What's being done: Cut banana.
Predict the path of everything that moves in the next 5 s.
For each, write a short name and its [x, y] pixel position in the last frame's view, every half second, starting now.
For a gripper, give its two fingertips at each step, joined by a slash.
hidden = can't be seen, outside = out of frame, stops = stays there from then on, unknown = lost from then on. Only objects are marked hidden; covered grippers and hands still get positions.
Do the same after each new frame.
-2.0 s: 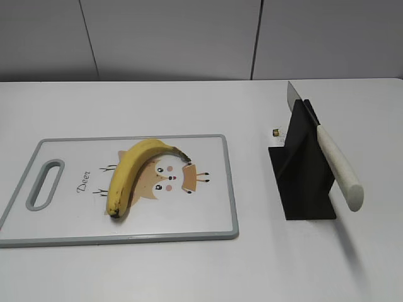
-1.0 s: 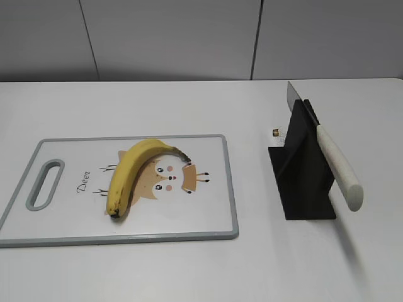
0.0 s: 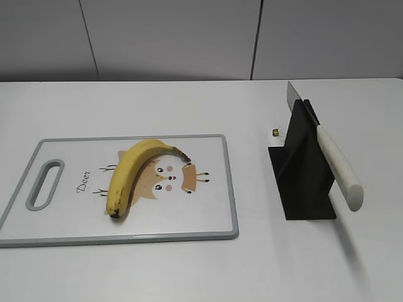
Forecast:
white-handled kitchen knife: [326, 145] [326, 145] [326, 145] [326, 145] [326, 145] [326, 145] [326, 145] [326, 145] [326, 145] [328, 142] [334, 133]
robot's right gripper: outside outside outside [350, 144]/outside [336, 163]/[387, 157] [323, 176]/[371, 169] [321, 187]/[359, 181] [324, 188]/[356, 183] [326, 188]/[354, 184] [328, 191]/[350, 187] [332, 190]/[345, 189]

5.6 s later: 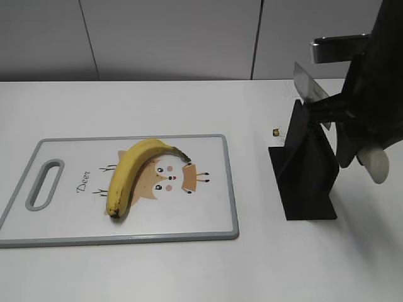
white-handled kitchen knife: [341, 122] [347, 96] [335, 73] [297, 53] [253, 66] [208, 84] [167, 88] [142, 91] [137, 93] [136, 96] [138, 106]
robot's left gripper: outside outside outside outside outside outside [45, 55]/[39, 102] [57, 70]/[48, 114] [63, 81]/[53, 123] [56, 96]/[52, 119] [55, 108]/[55, 109]
robot's right gripper: [344, 160]/[358, 159] [358, 135]/[373, 134] [353, 99]/[367, 96] [351, 77]/[358, 68] [306, 100]/[307, 91] [267, 91]/[267, 83] [230, 91]/[229, 83] [209, 98]/[207, 90] [203, 100]/[201, 91] [202, 100]/[201, 92] [201, 109]/[201, 102]

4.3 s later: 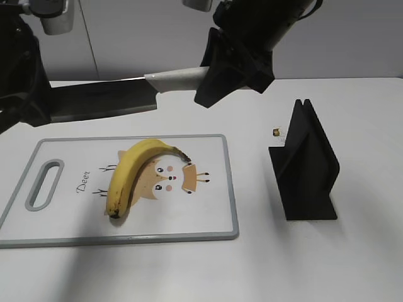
white-handled kitchen knife: [136, 93] [137, 102] [138, 112] [140, 126] [143, 154] [144, 170] [144, 181] [144, 181] [146, 185] stops
robot's left gripper: [55, 91]/[48, 124] [54, 107]/[54, 109] [60, 119]/[60, 120] [59, 128]/[58, 129] [70, 155]/[70, 156] [77, 169]/[76, 170] [80, 179]/[80, 179] [79, 183]/[79, 184] [80, 185]/[80, 186] [83, 190]/[83, 191] [82, 192]/[82, 192]
robot's right gripper: [202, 100]/[201, 92] [200, 109]/[200, 101] [202, 112]/[202, 105] [198, 134]/[199, 127] [203, 164]/[204, 157] [205, 183]/[206, 175] [205, 191]/[206, 184] [205, 193]/[206, 185] [205, 197]/[206, 189] [206, 197]/[207, 189] [205, 192]/[205, 184]

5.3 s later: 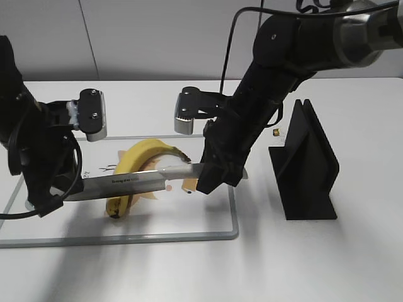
white-handled kitchen knife: [147, 181] [148, 184] [150, 190] [149, 193] [149, 193] [149, 190] [142, 174] [134, 148] [136, 126] [152, 116] [172, 83]
robot's left gripper: [82, 189]/[82, 189] [83, 191]/[83, 191] [86, 193]/[86, 193] [87, 201]/[87, 201] [88, 204]/[88, 204] [88, 204]/[88, 205] [77, 192]/[77, 192] [65, 163]/[65, 163] [45, 132]/[45, 132] [38, 91]/[41, 135] outside
robot's right gripper: [204, 187]/[205, 179] [205, 190]/[205, 182] [210, 193]/[210, 185] [208, 204]/[208, 196] [208, 205]/[207, 197] [204, 193]/[204, 186] [201, 185]/[200, 178] [202, 152]/[200, 144] [202, 124]/[201, 116] [212, 129]/[211, 121] [216, 93]/[219, 86]

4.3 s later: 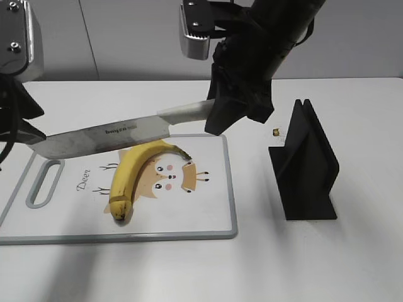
white-handled kitchen knife: [145, 128] [165, 95] [185, 62] [234, 59] [295, 70] [349, 84] [365, 109] [348, 128] [346, 115] [334, 130] [331, 146]
robot's left gripper: [41, 112]/[41, 139] outside/[14, 100] outside outside outside outside stops
robot's right gripper: [211, 128]/[210, 120] [217, 111]/[217, 104] [221, 78]/[227, 73] [255, 79]/[265, 75] [301, 96]/[313, 95] [368, 108]/[383, 109] [371, 134]/[386, 136] [346, 153]/[360, 154] [345, 141]/[358, 142] [329, 154]/[342, 154] [327, 168]/[340, 168]

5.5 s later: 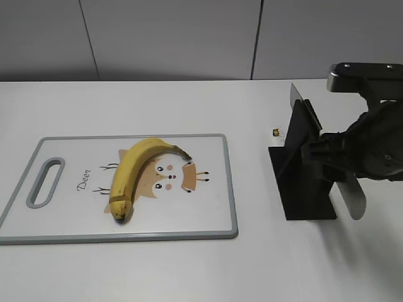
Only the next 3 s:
robot's right gripper: [319, 170]/[354, 170] [310, 87]/[364, 78] [382, 131]/outside outside outside stops

